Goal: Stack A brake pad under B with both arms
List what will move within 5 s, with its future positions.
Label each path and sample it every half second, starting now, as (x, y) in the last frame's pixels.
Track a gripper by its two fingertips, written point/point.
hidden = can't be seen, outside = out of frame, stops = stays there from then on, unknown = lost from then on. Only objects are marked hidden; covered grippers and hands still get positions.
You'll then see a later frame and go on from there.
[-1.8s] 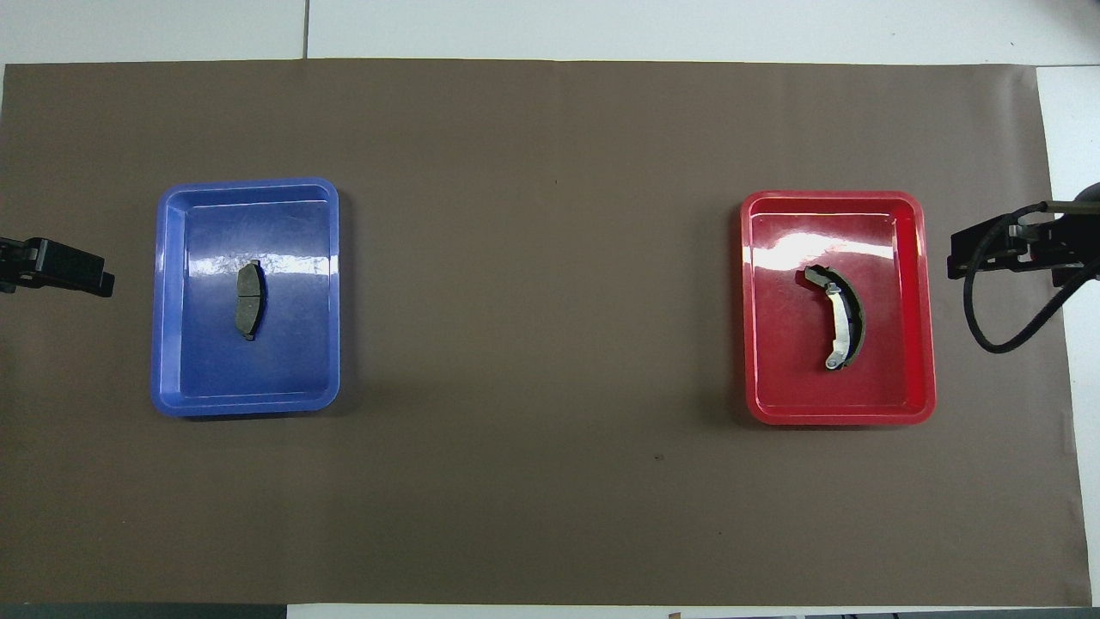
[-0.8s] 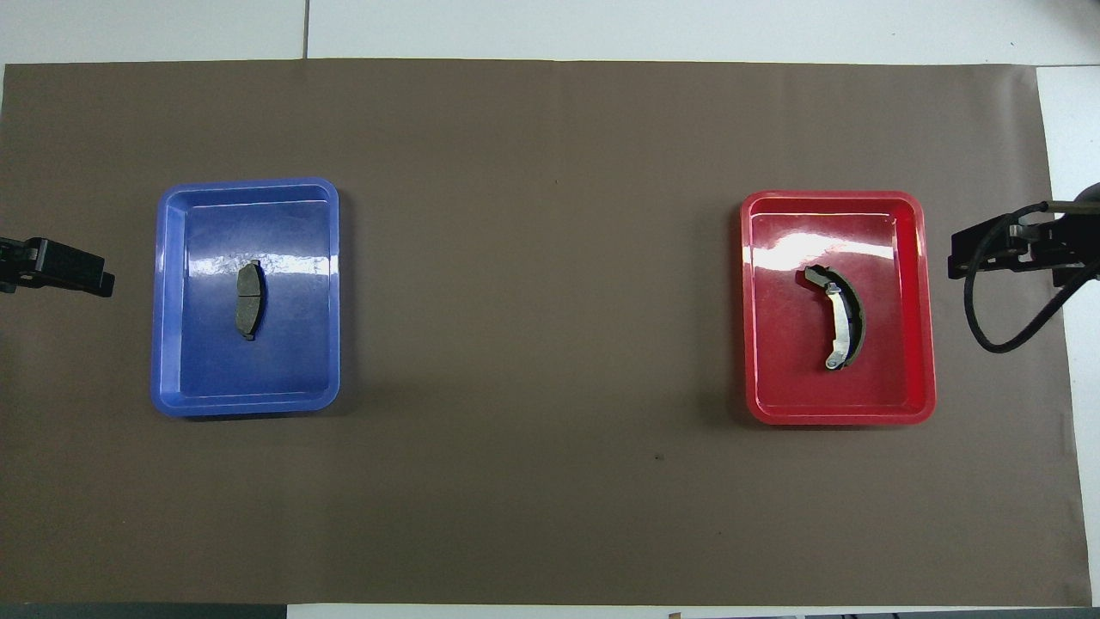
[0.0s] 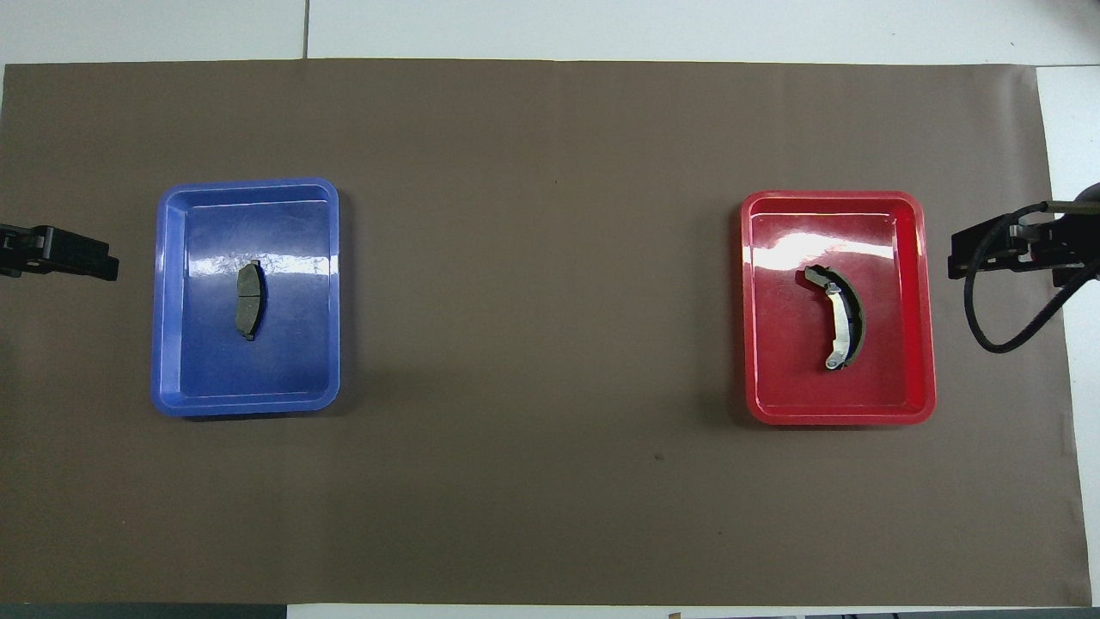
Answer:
flat grey brake pad: (249, 299) (249, 299) (249, 299) (249, 299) (246, 295) (306, 290) (417, 291) (492, 293) stops
curved brake shoe: (839, 316) (839, 316) (839, 316) (839, 316) (839, 316) (839, 316) (841, 313) (841, 306) (795, 298) (684, 297) (579, 298)
robot's left gripper: (102, 267)/(10, 265) (186, 265)/(111, 262) (256, 295)/(194, 291) (267, 306)/(224, 300) (255, 304)/(230, 299) (294, 284)/(267, 280) (442, 293)/(415, 292) (507, 296)/(482, 293) (507, 280)/(448, 276) (349, 256)/(281, 262) (180, 276)/(101, 277)
robot's right gripper: (1056, 275)/(957, 268) (1054, 274)/(955, 267) (993, 276)/(907, 272) (912, 288)/(844, 293) (880, 302)/(820, 309) (870, 308)/(815, 314) (853, 307)/(827, 311) (861, 297)/(834, 301) (824, 292)/(795, 294) (703, 298)/(673, 300) (577, 299)/(549, 300)

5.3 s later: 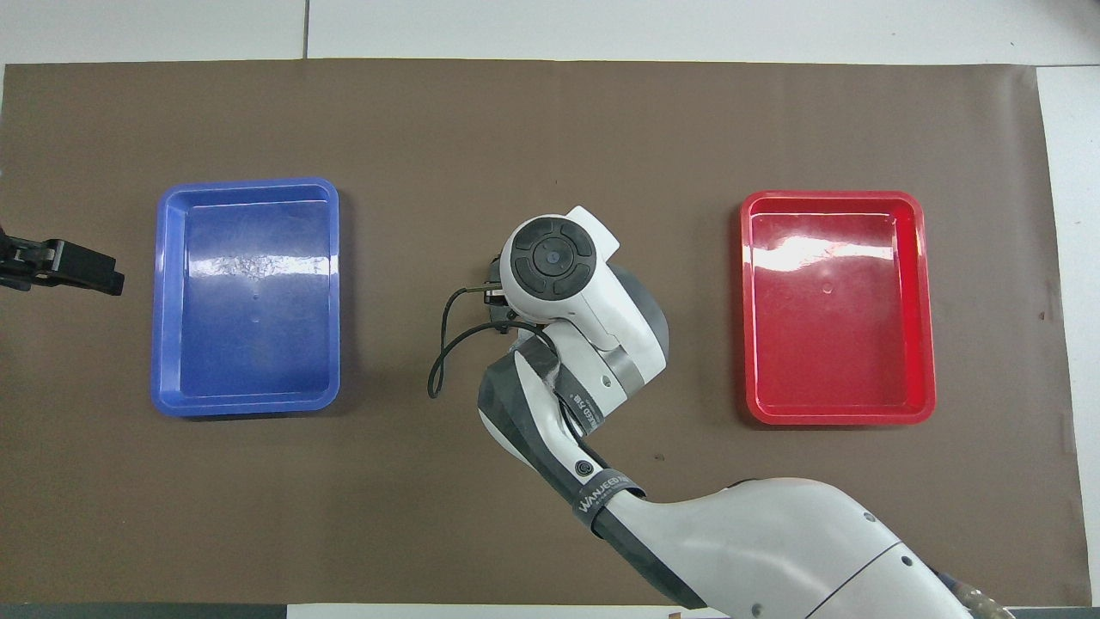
curved brake shoe: (529, 299) hidden hidden (509, 298) stops
robot's left gripper: (100, 283)/(12, 279) (74, 288)/outside stops
robot's right gripper: (551, 297)/(523, 297) (540, 303)/(513, 304) (532, 294)/(505, 294) (531, 294)/(504, 294) (529, 293)/(502, 294) (529, 293)/(502, 293) (544, 291)/(487, 292) (601, 253)/(537, 249) (797, 214)/(721, 201) (1013, 244)/(918, 229) outside/(1005, 271)

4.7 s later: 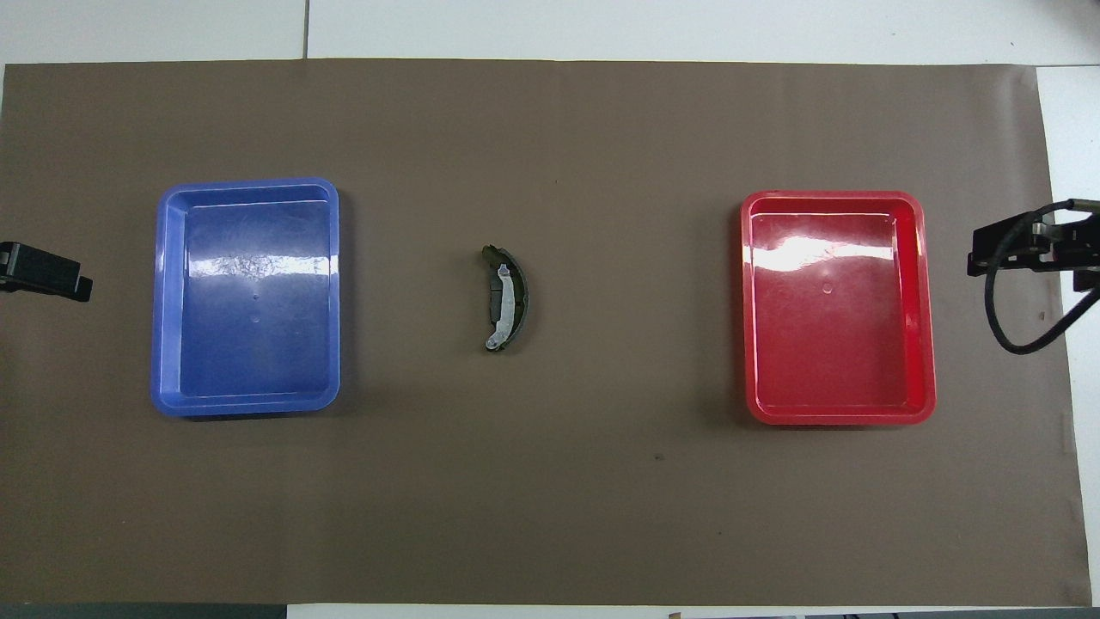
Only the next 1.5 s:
robot's right gripper: (1076, 279)/(976, 265) (1098, 293)/(997, 279) (1082, 288)/(980, 277) (1061, 282)/(959, 274)

